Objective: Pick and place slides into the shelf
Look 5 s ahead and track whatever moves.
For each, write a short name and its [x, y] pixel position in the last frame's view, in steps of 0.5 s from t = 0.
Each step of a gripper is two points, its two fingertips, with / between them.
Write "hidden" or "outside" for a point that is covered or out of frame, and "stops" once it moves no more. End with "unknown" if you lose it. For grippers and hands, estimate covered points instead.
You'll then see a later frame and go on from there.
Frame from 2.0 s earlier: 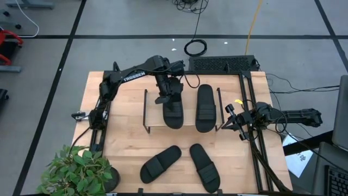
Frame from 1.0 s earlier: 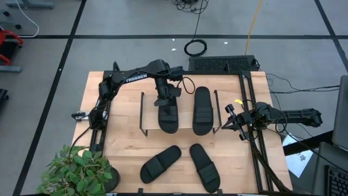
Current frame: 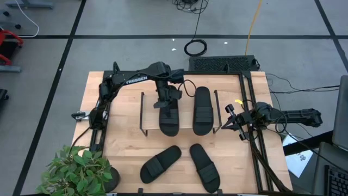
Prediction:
robot's left gripper: [169, 116]/[169, 116] [171, 114]/[171, 114] [171, 112]/[170, 114] [171, 110]/[169, 115] [172, 106]/[170, 111] [170, 99]/[167, 106] [166, 90]/[165, 96] [163, 97]/[163, 97] [165, 100]/[165, 100] [165, 100]/[165, 101] [166, 103]/[166, 103]

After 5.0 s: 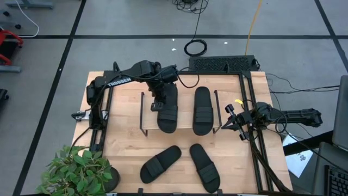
robot's left gripper: [166, 103]/[166, 103] [165, 98]/[165, 98] [159, 97]/[159, 97] [153, 105]/[153, 105] [153, 110]/[153, 110] [156, 114]/[156, 114] [158, 116]/[158, 116] [151, 108]/[151, 108] [130, 100]/[130, 100] [116, 101]/[116, 101] [109, 94]/[109, 94]

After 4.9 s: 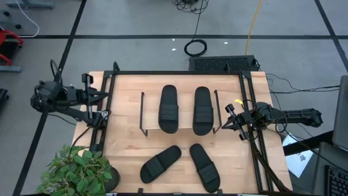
robot's left gripper: [110, 94]/[110, 94] [124, 106]/[124, 106] [126, 107]/[126, 107] stops
robot's right gripper: [222, 128]/[222, 128] [226, 125]/[225, 125] [229, 131]/[227, 128] [227, 160]/[225, 157] [223, 173]/[222, 170] [216, 184]/[215, 181] [214, 184]/[214, 184] [209, 182]/[208, 176] [213, 180]/[211, 171] [207, 174]/[205, 167] [213, 184]/[211, 175]

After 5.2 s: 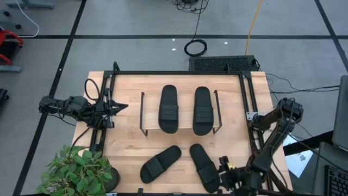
black slide sandal: [205, 168] [205, 168] [204, 167] [203, 164] [200, 159] [197, 156] [195, 152] [197, 141] [196, 138] stops
robot's right gripper: [215, 184]/[212, 176] [212, 186]/[210, 179] [207, 180]/[207, 174] [206, 176]/[205, 171] [202, 167]/[202, 164] [198, 161]/[198, 161] [196, 156]/[196, 156] [197, 140]/[197, 140] [195, 141]/[195, 141] [194, 147]/[195, 143] [196, 155]/[197, 150]

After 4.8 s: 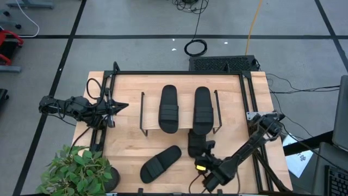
black slide sandal: [197, 136] [197, 136] [197, 136] [198, 132] [199, 127] stops
robot's left gripper: [129, 105]/[129, 105] [129, 105]/[129, 105] [129, 104]/[129, 105] [128, 105]/[128, 105] [128, 105]/[128, 106] [128, 105]/[128, 106] [127, 111]/[127, 112] [125, 114]/[125, 114] [125, 117]/[125, 117] [125, 117]/[125, 117] [134, 116]/[134, 116]
robot's right gripper: [195, 151]/[196, 145] [199, 162]/[199, 161] [194, 162]/[194, 162] [196, 155]/[196, 155] [194, 155]/[194, 155] [195, 147]/[195, 147] [199, 167]/[199, 167] [211, 164]/[211, 164] [220, 133]/[220, 133] [230, 132]/[230, 132] [228, 134]/[228, 134]

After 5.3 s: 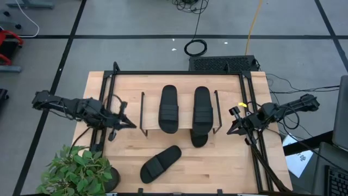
black slide sandal: [160, 164] [160, 164] [160, 164] [160, 164] [161, 163] [162, 163] [163, 155] [165, 145] [168, 145] stops
robot's left gripper: [137, 126]/[136, 127] [143, 146]/[141, 149] [146, 160]/[142, 167] [150, 163]/[146, 173] [156, 163]/[152, 171] [158, 160]/[155, 167] [157, 156]/[157, 156] [160, 144]/[160, 144] [165, 143]/[165, 143] [165, 148]/[164, 151] [165, 150]/[164, 156]

